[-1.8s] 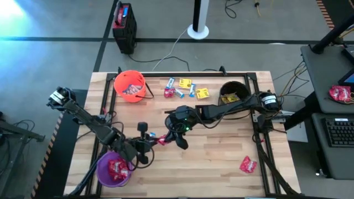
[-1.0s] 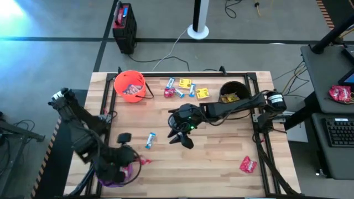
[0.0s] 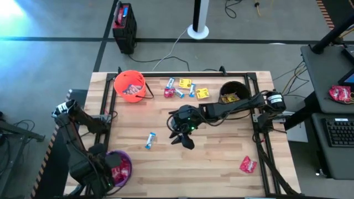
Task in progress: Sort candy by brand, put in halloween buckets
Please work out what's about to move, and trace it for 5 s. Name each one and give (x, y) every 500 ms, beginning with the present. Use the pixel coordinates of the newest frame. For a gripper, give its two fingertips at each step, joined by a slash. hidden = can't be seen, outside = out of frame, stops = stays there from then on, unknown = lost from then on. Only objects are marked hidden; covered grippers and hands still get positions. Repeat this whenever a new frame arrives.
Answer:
blue and white candy bar: (150, 140) (150, 140) (150, 140) (151, 140) (152, 139) (154, 141) (158, 145) (162, 144) stops
robot's left gripper: (106, 164)/(108, 169) (134, 151)/(135, 157) (135, 146)/(136, 150) (135, 142)/(136, 145) (136, 142)/(137, 146) (136, 142)/(137, 146) (137, 142)/(138, 146) (139, 149)/(139, 153) (149, 151)/(150, 155) (156, 148)/(156, 149) (158, 148)/(158, 148)
robot's right gripper: (172, 144)/(170, 139) (167, 142)/(166, 137) (154, 145)/(153, 140) (152, 146)/(148, 138) (156, 142)/(154, 136) (158, 143)/(157, 141) (161, 145)/(161, 145) (166, 142)/(166, 142) (172, 140)/(172, 140) (175, 139)/(175, 139) (176, 140)/(176, 140)

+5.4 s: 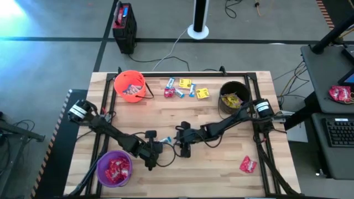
blue and white candy bar: (163, 142) (164, 141) (165, 141) (166, 140) (167, 137) (167, 135) (168, 135) (160, 134) (142, 110) hidden hidden
robot's left gripper: (159, 148)/(159, 148) (159, 148)/(159, 148) (159, 148)/(159, 148) (160, 146)/(160, 147) (160, 136)/(160, 141) (164, 135)/(164, 141) (165, 131)/(165, 136) (165, 134)/(165, 135) (142, 106)/(142, 107) (126, 85)/(127, 85) (128, 87)/(128, 88)
robot's right gripper: (174, 143)/(174, 139) (167, 144)/(167, 135) (164, 146)/(164, 140) (164, 143)/(164, 143) (170, 138)/(170, 138) (170, 136)/(170, 135) (168, 136)/(168, 135) (170, 137)/(170, 132) (179, 129)/(181, 119) (180, 117)/(182, 108) (182, 109)/(184, 101)

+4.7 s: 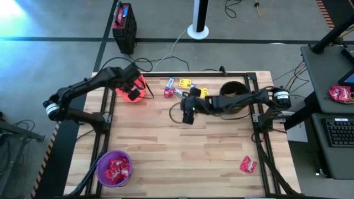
red candy packet: (169, 92) (169, 92) (169, 92) (169, 92) (169, 92) (169, 92) (169, 92) (169, 92) (170, 93) (171, 95) (164, 106)
robot's left gripper: (129, 85)/(129, 85) (127, 87)/(128, 87) (126, 86)/(126, 87) (121, 88)/(122, 89) (128, 85)/(128, 86) (126, 83)/(128, 86) (133, 80)/(136, 84) (137, 87)/(140, 91) (140, 88)/(142, 93) (141, 89)/(143, 94) (147, 100)/(148, 104)
robot's right gripper: (181, 109)/(183, 101) (183, 110)/(185, 102) (183, 108)/(185, 100) (183, 100)/(185, 92) (181, 101)/(183, 93) (181, 101)/(183, 93) (171, 94)/(173, 87) (169, 94)/(171, 88) (171, 94)/(172, 90) (173, 95)/(173, 95) (168, 103)/(168, 103)

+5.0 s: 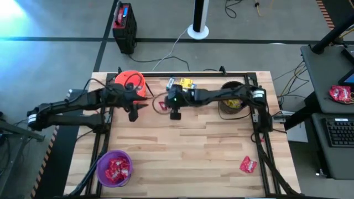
red candy packet: (164, 106) (167, 108) (164, 113) (158, 120) (152, 127) (138, 144) (124, 161) (118, 168) stops
robot's left gripper: (147, 100)/(148, 104) (156, 102)/(158, 107) (166, 107)/(167, 114) (167, 117)/(167, 117) (150, 128)/(150, 129) (113, 156)/(113, 156) (107, 161)/(108, 163) (121, 156)/(121, 163) (135, 130)/(136, 137) (134, 121)/(136, 127) (134, 119)/(136, 125)
robot's right gripper: (168, 103)/(168, 103) (170, 106)/(170, 106) (170, 108)/(170, 108) (170, 113)/(170, 112) (175, 117)/(177, 110) (177, 114)/(179, 107) (178, 107)/(180, 100) (185, 94)/(189, 89) (193, 89)/(197, 85) (197, 95)/(201, 91) (198, 97)/(200, 95)

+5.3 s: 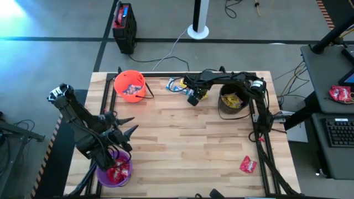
yellow candy packet: (202, 94) hidden hidden hidden (235, 102) stops
red candy packet: (248, 165) (248, 165) (248, 165) (248, 165) (248, 165) (248, 165) (248, 165) (248, 165) hidden (174, 151) (169, 150)
robot's left gripper: (135, 118)/(138, 124) (136, 118)/(140, 124) (137, 118)/(140, 124) (139, 123)/(142, 129) (147, 137)/(147, 144) (151, 133)/(151, 140) (152, 131)/(152, 138) (152, 130)/(152, 137) (156, 135)/(156, 142) (166, 142)/(165, 149) (168, 147)/(167, 153)
robot's right gripper: (199, 96)/(199, 96) (205, 91)/(206, 90) (230, 92)/(231, 91) (221, 101)/(226, 98) (230, 157)/(233, 152) (243, 164)/(249, 159) (245, 170)/(248, 165) (242, 166)/(242, 166) (193, 160)/(193, 160) (175, 156)/(175, 156) (170, 153)/(170, 153)

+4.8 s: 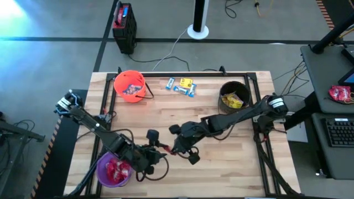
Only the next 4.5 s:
red candy packet: (169, 150) (169, 150) (156, 155) (140, 161) (124, 168) (120, 167) stops
robot's left gripper: (168, 147)/(166, 154) (167, 150)/(167, 150) (153, 151)/(153, 152) (120, 169)/(120, 169) (115, 162)/(115, 165) (136, 145)/(136, 150) (136, 128)/(138, 132) (137, 125)/(138, 128) stops
robot's right gripper: (172, 154)/(172, 154) (170, 152)/(170, 151) (172, 141)/(170, 135) (170, 126)/(168, 119) (170, 122)/(168, 116) (178, 91)/(180, 85) (182, 94)/(183, 90) (183, 96)/(184, 91) (183, 95)/(183, 95) (178, 99)/(178, 99)

